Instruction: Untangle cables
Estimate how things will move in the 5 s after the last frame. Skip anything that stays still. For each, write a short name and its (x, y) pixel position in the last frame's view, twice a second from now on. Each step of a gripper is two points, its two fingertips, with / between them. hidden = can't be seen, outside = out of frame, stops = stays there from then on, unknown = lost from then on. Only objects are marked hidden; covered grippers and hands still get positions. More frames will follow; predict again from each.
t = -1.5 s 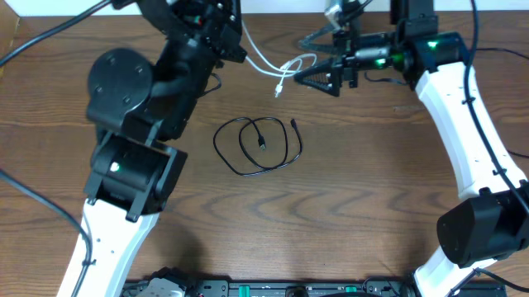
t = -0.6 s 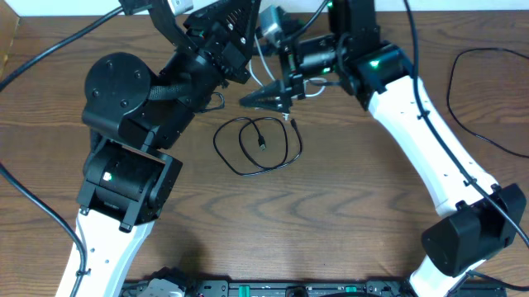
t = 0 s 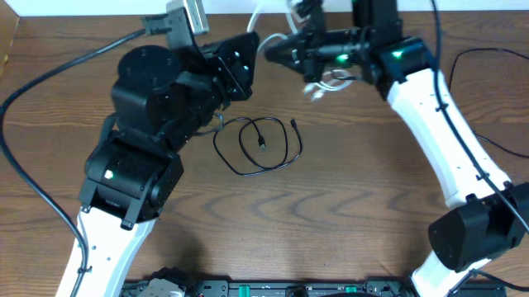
white cable: (308, 58) (398, 107) (489, 157) hidden hidden (527, 155) hidden (527, 155) (527, 155) (527, 155) hidden
coiled black cable: (259, 146) (259, 146) (259, 146) (259, 146) (259, 146) (259, 146) (259, 146) (259, 146) (259, 146) (259, 146) (280, 127)
robot's left gripper: (253, 41)/(262, 39) (243, 80)/(263, 73) (248, 97)/(267, 90) (247, 101)/(266, 94) (247, 102)/(266, 95) (245, 98)/(266, 93) (196, 99)/(218, 92) (190, 102)/(212, 94) (190, 104)/(212, 96) stops
robot's right gripper: (273, 53)/(273, 53) (395, 60)/(395, 60) outside outside outside (506, 58)/(506, 87) (354, 74)/(380, 85) (278, 117)/(312, 117) (281, 140)/(306, 143) (280, 148)/(300, 152) (288, 155)/(288, 155)

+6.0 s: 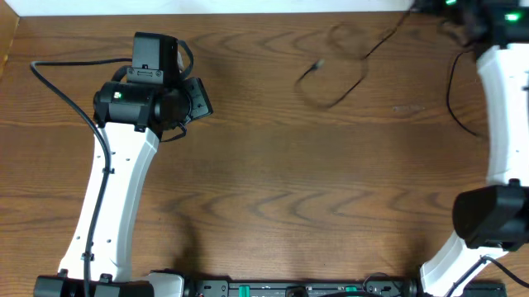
coiled black cable: (349, 62) (485, 27) (506, 66) stops
robot's right gripper: outside outside outside (454, 27)/(496, 41) (453, 78)/(520, 73) (462, 118)/outside (470, 92)/outside (439, 106)/(509, 95) (400, 158)/(456, 147) (389, 169)/(435, 162) (389, 169)/(435, 162)

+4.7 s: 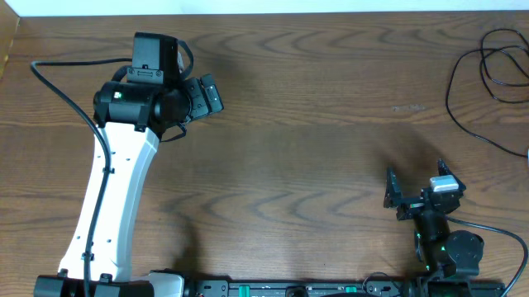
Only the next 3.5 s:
robot's left gripper: (180, 110)/(221, 95) (180, 110)/(221, 95) (168, 107)/(211, 94) (144, 91)/(190, 84) (147, 144)/(193, 144) (156, 163)/(200, 165) stops

